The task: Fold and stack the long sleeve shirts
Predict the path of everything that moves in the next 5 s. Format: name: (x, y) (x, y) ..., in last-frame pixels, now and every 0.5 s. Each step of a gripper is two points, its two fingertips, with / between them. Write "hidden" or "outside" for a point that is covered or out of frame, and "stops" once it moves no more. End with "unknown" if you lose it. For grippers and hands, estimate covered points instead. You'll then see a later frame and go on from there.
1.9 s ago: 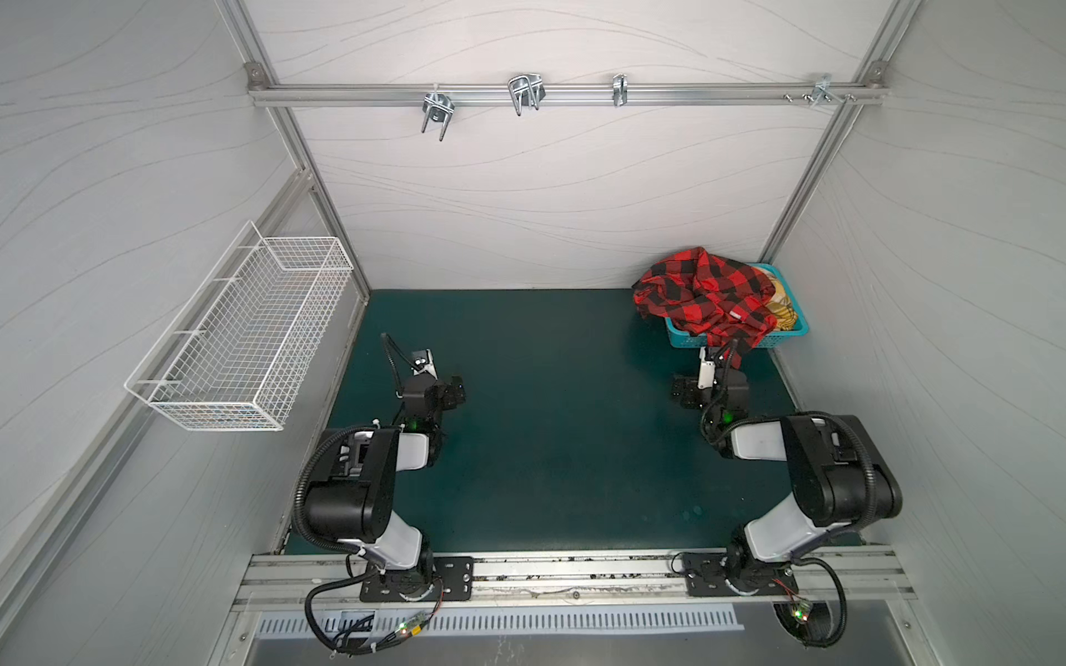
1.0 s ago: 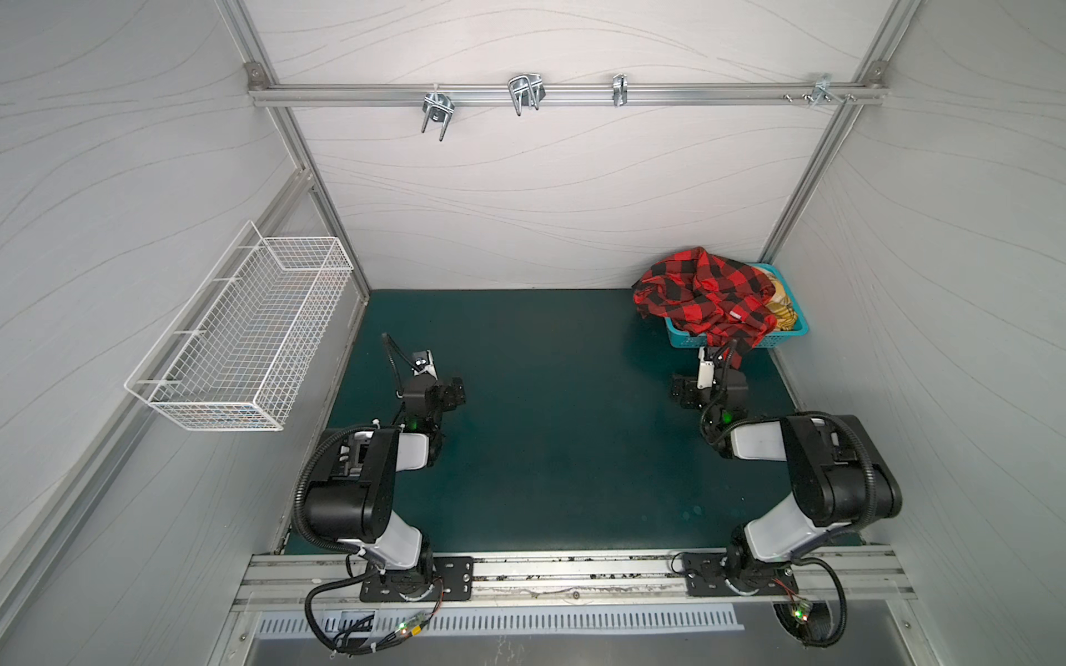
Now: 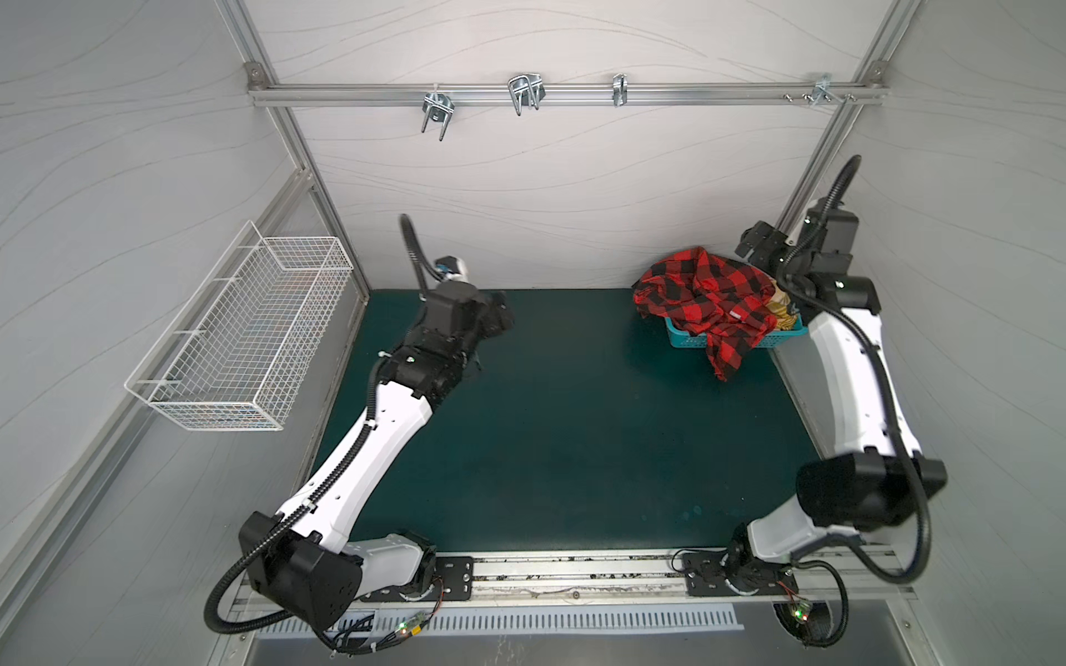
red and black plaid shirt: (706, 300) (705, 300) (701, 302) (669, 347) (644, 384) (638, 391) (634, 391) (630, 391) (580, 395) (570, 398) (579, 387)
left gripper: (501, 306)/(505, 325) (535, 361)/(535, 388) (525, 343)/(527, 370) (499, 361)/(501, 387) (509, 414)/(513, 436) (535, 423)/(533, 446) (543, 420)/(541, 436) (551, 418)/(548, 426) (508, 398)/(506, 405) (515, 425)/(511, 431) (510, 432)/(507, 438)
right gripper: (748, 236)/(739, 255) (706, 296)/(703, 310) (673, 282)/(671, 291) (611, 359)/(610, 367) (586, 407)/(588, 427) (651, 410)/(653, 430) (637, 397)/(638, 411) (623, 385)/(623, 393) (663, 385)/(663, 393) (543, 445)/(545, 458) (597, 404)/(600, 415)

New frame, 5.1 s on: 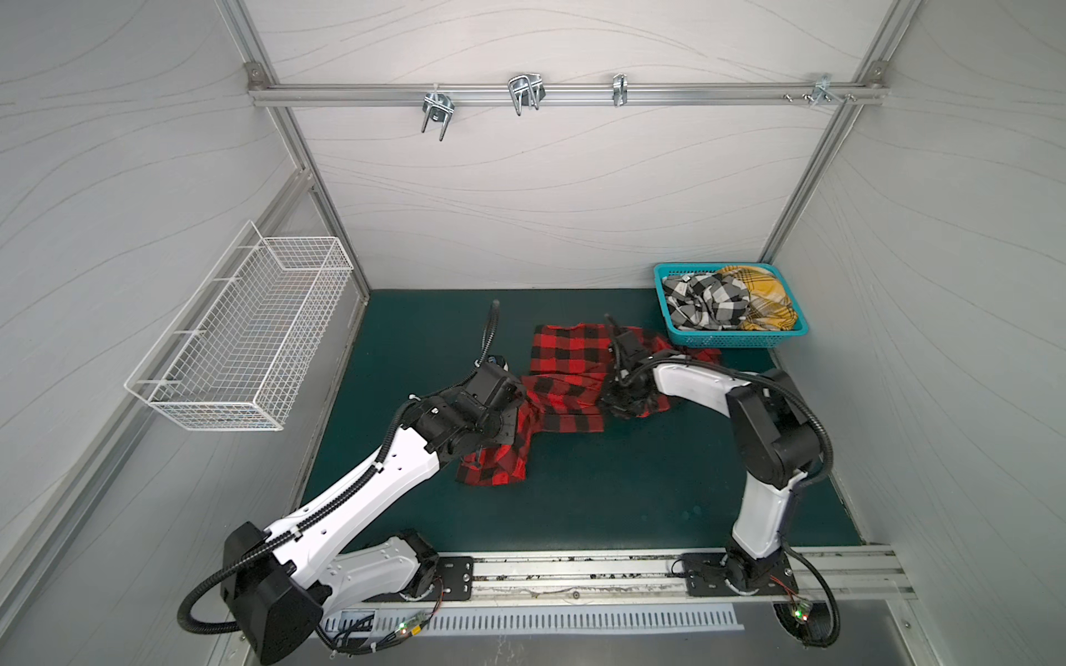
red and black plaid shirt: (581, 385) (603, 385) (606, 381) (606, 381) (605, 380) (606, 381) (610, 386) (614, 391) stops
left gripper: (510, 433)/(506, 440) (528, 435)/(525, 460) (535, 455)/(526, 478) (532, 462)/(525, 479) (529, 469)/(523, 480) (529, 471)/(524, 478) (541, 455)/(537, 461) (553, 438)/(549, 445) (564, 422)/(560, 428) (568, 408)/(564, 415) (572, 394)/(568, 401)
right gripper: (608, 396)/(611, 406) (630, 400)/(633, 415) (590, 413)/(595, 430) (601, 406)/(605, 419) (612, 399)/(615, 409) (625, 393)/(627, 402) (646, 396)/(648, 404) (666, 398)/(668, 406) (680, 402)/(682, 411) (664, 417)/(666, 425) (648, 431)/(651, 440)

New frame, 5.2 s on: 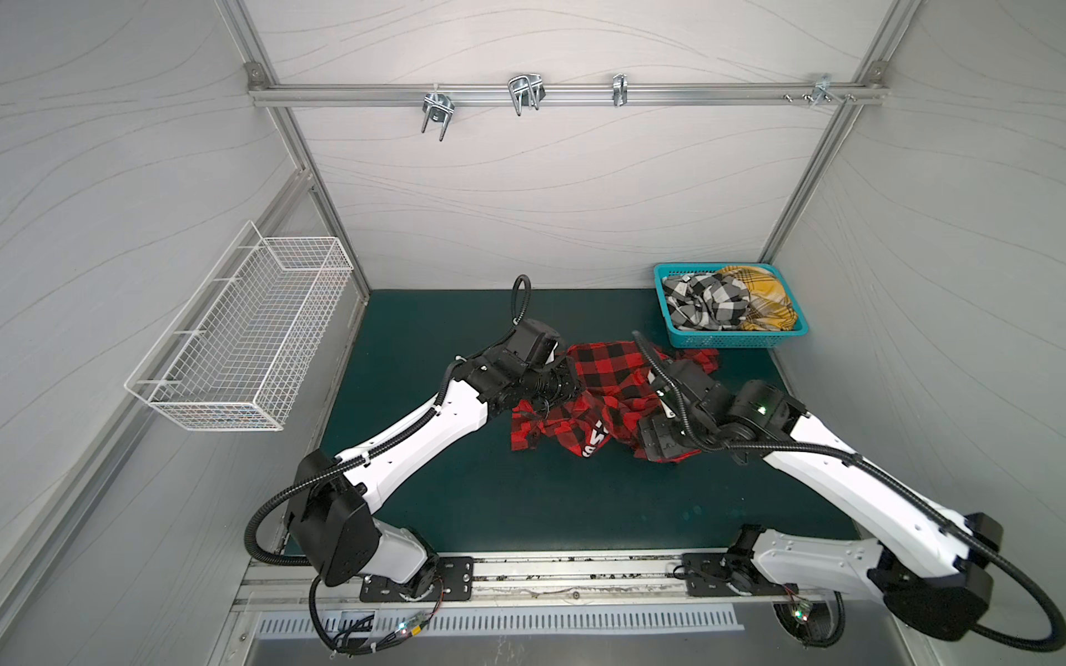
red and black plaid shirt: (613, 398) (621, 407) (620, 410) (620, 410) (620, 410) (622, 415) (622, 416) (623, 416) (624, 415) (624, 411) (632, 412)
left gripper: (573, 390)/(570, 396) (576, 388)/(573, 395) (576, 388)/(573, 395) (570, 390)/(566, 396) (566, 393)/(563, 399) (561, 413)/(551, 431) (549, 440)/(541, 454) (546, 443)/(541, 450) (575, 362)/(571, 368) (593, 352)/(588, 363) (545, 415)/(537, 440)
right gripper: (643, 436)/(646, 445) (658, 430)/(661, 443) (591, 433)/(598, 460) (588, 430)/(596, 453) (600, 451)/(609, 475) (643, 467)/(650, 480) (656, 464)/(661, 473) (660, 461)/(665, 469) (665, 464)/(670, 472) (681, 452)/(683, 460) (691, 428)/(692, 436)

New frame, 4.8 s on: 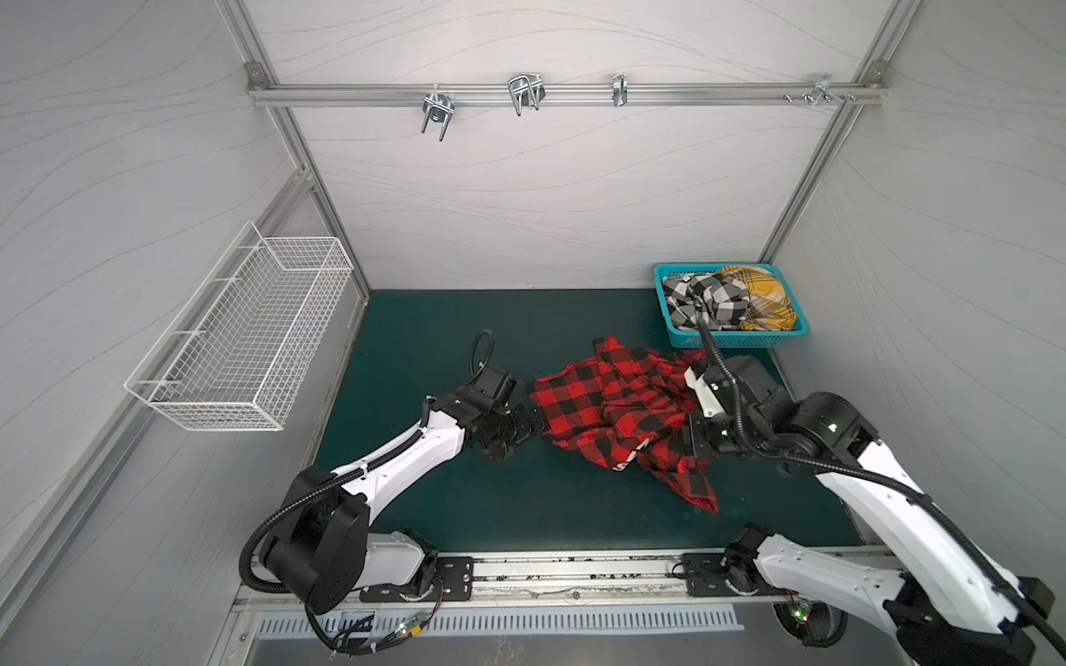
red and black plaid shirt: (630, 411) (638, 413) (640, 411) (603, 380) (553, 288) (558, 418) (557, 418) (556, 418) (563, 360) (564, 361) (561, 410)
left gripper: (541, 415)/(536, 436) (553, 416)/(540, 446) (555, 430)/(551, 436) (501, 298)/(498, 305) (428, 265)/(425, 273) (478, 471)/(473, 478) (472, 480)/(456, 499) (467, 487)/(457, 502) (453, 349)/(449, 359) (446, 348)/(442, 357) (445, 461)/(440, 471)
right gripper: (688, 433)/(690, 441) (696, 418)/(698, 426) (703, 418)/(705, 426) (691, 355)/(691, 363) (695, 268)/(695, 276) (675, 445)/(676, 453) (673, 434)/(675, 442) (673, 432)/(675, 440) (673, 339)/(675, 347) (672, 348)/(674, 357) (671, 443)/(673, 451)

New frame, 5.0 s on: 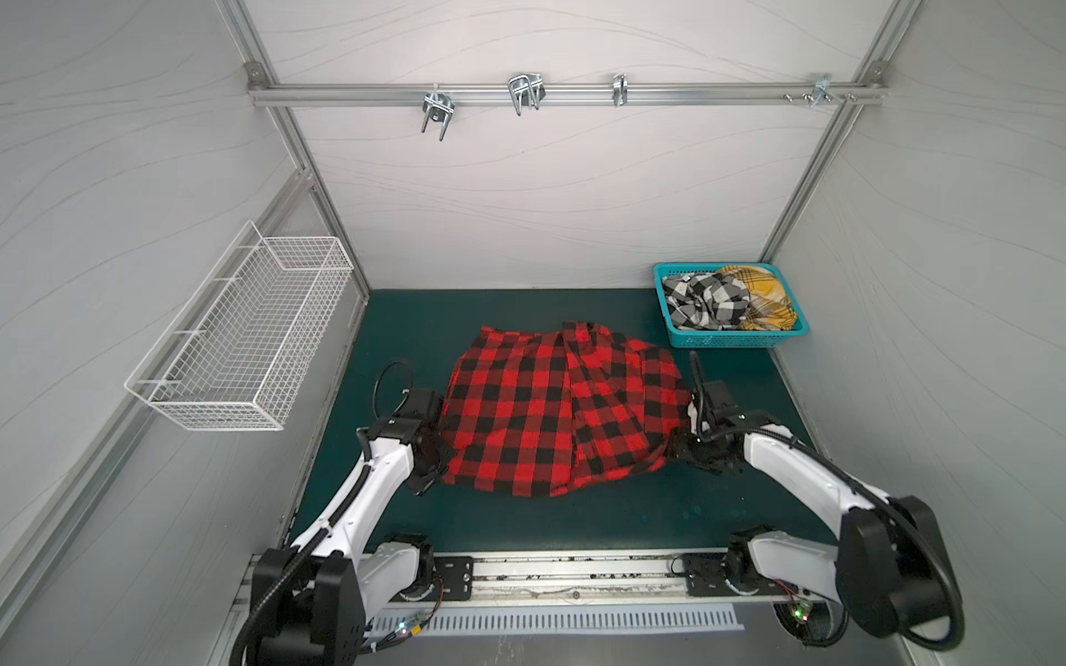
left gripper: (445, 461)/(440, 471) (453, 458)/(441, 481) (455, 458)/(443, 481) (456, 459)/(445, 481) (455, 469)/(448, 480) (455, 445)/(450, 452) (464, 404)/(458, 412) (477, 389)/(466, 402) (478, 393)/(460, 411) (476, 433)/(460, 455) (531, 356)/(513, 371)
right gripper: (671, 443)/(673, 451) (663, 438)/(670, 458) (658, 471)/(665, 493) (658, 467)/(665, 483) (661, 466)/(666, 477) (673, 442)/(676, 450) (677, 402)/(681, 409) (668, 398)/(674, 408) (656, 411)/(665, 425) (660, 433)/(668, 448) (636, 353)/(643, 371)

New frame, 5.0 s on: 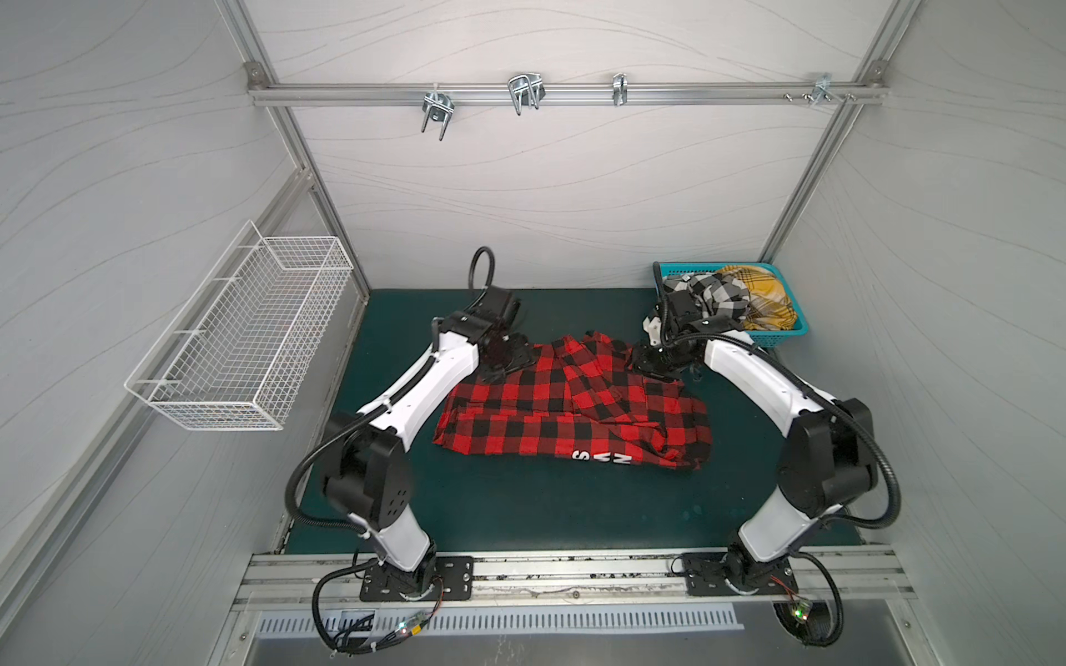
left gripper: (531, 356)/(513, 371) (551, 347)/(538, 357) (570, 337)/(563, 342) (568, 306)/(561, 312) (553, 314)/(546, 321) (532, 343)/(527, 349) (519, 379)/(514, 385) (495, 389)/(490, 396) (474, 402)/(469, 408) (474, 361)/(469, 368) (468, 403)/(463, 411)
right gripper: (636, 353)/(643, 371) (639, 390)/(647, 406) (643, 427)/(651, 441) (659, 438)/(666, 451) (669, 420)/(679, 442) (670, 409)/(681, 435) (671, 413)/(681, 437) (674, 417)/(684, 439) (676, 430)/(686, 449) (675, 426)/(684, 443) (661, 445)/(671, 461)

